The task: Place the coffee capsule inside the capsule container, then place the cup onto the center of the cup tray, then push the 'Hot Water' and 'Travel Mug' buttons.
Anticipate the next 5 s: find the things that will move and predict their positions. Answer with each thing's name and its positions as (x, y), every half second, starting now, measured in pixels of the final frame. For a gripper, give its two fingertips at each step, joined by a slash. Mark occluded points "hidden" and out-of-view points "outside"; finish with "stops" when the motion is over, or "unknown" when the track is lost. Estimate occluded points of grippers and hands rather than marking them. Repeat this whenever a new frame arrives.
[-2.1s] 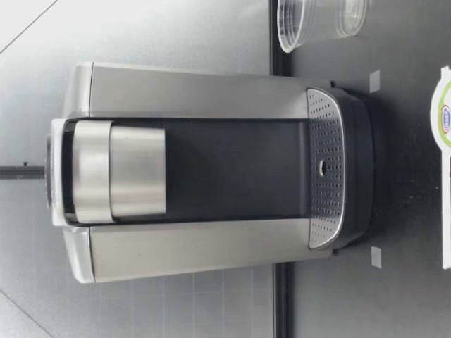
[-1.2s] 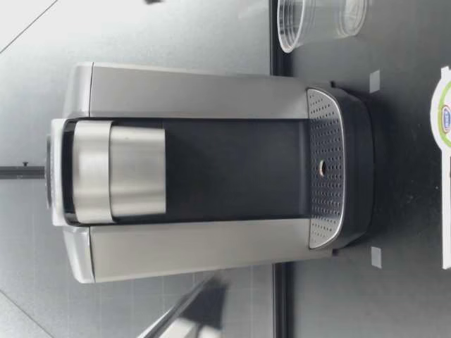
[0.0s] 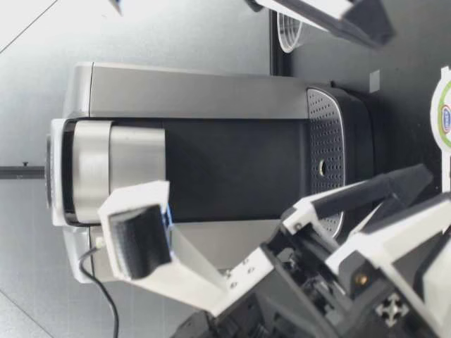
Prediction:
white coffee capsule: (444, 115) (444, 115) (444, 115) (444, 115) (444, 115) (444, 115) (443, 115) (424, 121) (371, 141) (318, 162) (303, 168)
silver coffee machine lid: (80, 172) (80, 172) (80, 172) (80, 172) (80, 172) (80, 172) (80, 172) (80, 172) (80, 172) (80, 172) (71, 172)
left gripper: (450, 194)/(428, 171) (450, 165)/(434, 146) (450, 142)/(439, 126) (450, 137)/(441, 118) (450, 124)/(441, 107) (450, 118)/(441, 102) (450, 116)/(440, 102) (431, 119)/(417, 110) (370, 138)/(350, 133) (309, 158)/(283, 156) (292, 163)/(264, 162)
right gripper: (377, 47)/(392, 37) (415, 60)/(430, 52) (435, 69)/(448, 62) (438, 78)/(450, 70) (438, 79)/(450, 70) (439, 82)/(450, 74) (437, 84)/(449, 76) (391, 94)/(403, 86) (263, 116)/(271, 111) (135, 138)/(140, 135) (65, 147)/(70, 144)

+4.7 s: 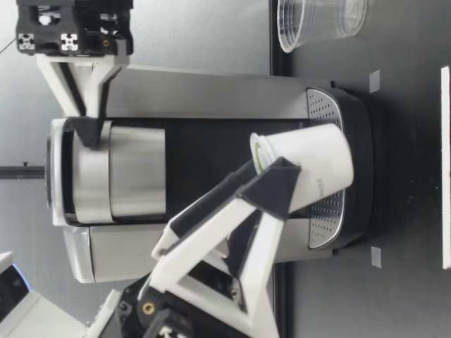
white coffee capsule: (303, 168) (303, 168) (303, 168) (272, 176) (132, 179) (28, 183) (27, 177) (49, 173) (59, 168) (56, 168) (62, 169)
silver coffee machine lid: (80, 172) (63, 172) (46, 172) (31, 172) (25, 172) stops
left gripper: (292, 163)/(264, 162) (292, 163)/(264, 162) (292, 163)/(264, 161) (262, 174)/(234, 169) (123, 182)/(94, 175) (22, 191)/(3, 180) (35, 182)/(7, 171) (64, 176)/(24, 163) (82, 168)/(37, 156) (76, 166)/(32, 157) (72, 166)/(29, 160)
right gripper: (91, 149)/(95, 146) (41, 145)/(46, 142) (0, 152)/(2, 149) (6, 147)/(13, 144) (6, 146)/(14, 144) outside outside outside outside outside outside

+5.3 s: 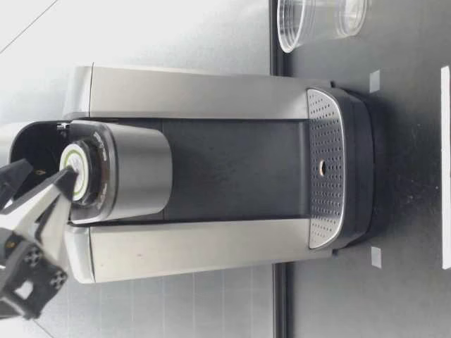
silver coffee machine lid: (25, 172) (25, 172) (25, 172) (27, 172) (31, 173) (46, 173) (65, 174) (78, 174) stops
left gripper: (73, 170)/(28, 163) (68, 194)/(32, 192) (74, 260)/(60, 257) (88, 292)/(78, 289) (92, 302)/(79, 298) (89, 302)/(76, 299) (89, 303)/(76, 299) (96, 303)/(83, 300) (107, 305)/(95, 302) (115, 307)/(103, 303) (121, 308)/(110, 304)
right gripper: outside outside (12, 108)/(18, 107) (10, 123)/(16, 122) (7, 143)/(14, 141) (6, 146)/(14, 145) (17, 145)/(25, 143) (79, 96)/(86, 94) outside outside outside

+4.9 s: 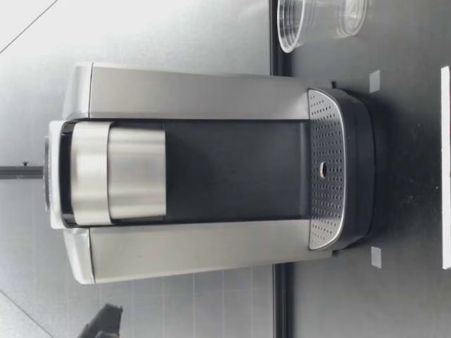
clear plastic cup: (321, 17) (321, 17) (314, 20) (264, 103) (275, 149) (278, 158) (282, 164) (288, 162) stops
left gripper: (121, 308)/(109, 304) (123, 308)/(111, 304) (123, 308)/(111, 304) (124, 308)/(112, 304) (139, 315)/(127, 311) (143, 320)/(131, 315) (141, 325)/(129, 321) (125, 335)/(112, 331) (113, 332)/(100, 328) (101, 329)/(88, 326) (94, 327)/(81, 324)
right gripper: outside outside outside (239, 61)/(247, 55) (252, 110)/(260, 104) (256, 122)/(264, 115) (258, 128)/(267, 120) (246, 125)/(259, 112) (196, 108)/(207, 98) (146, 90)/(155, 85) (116, 80)/(123, 77)

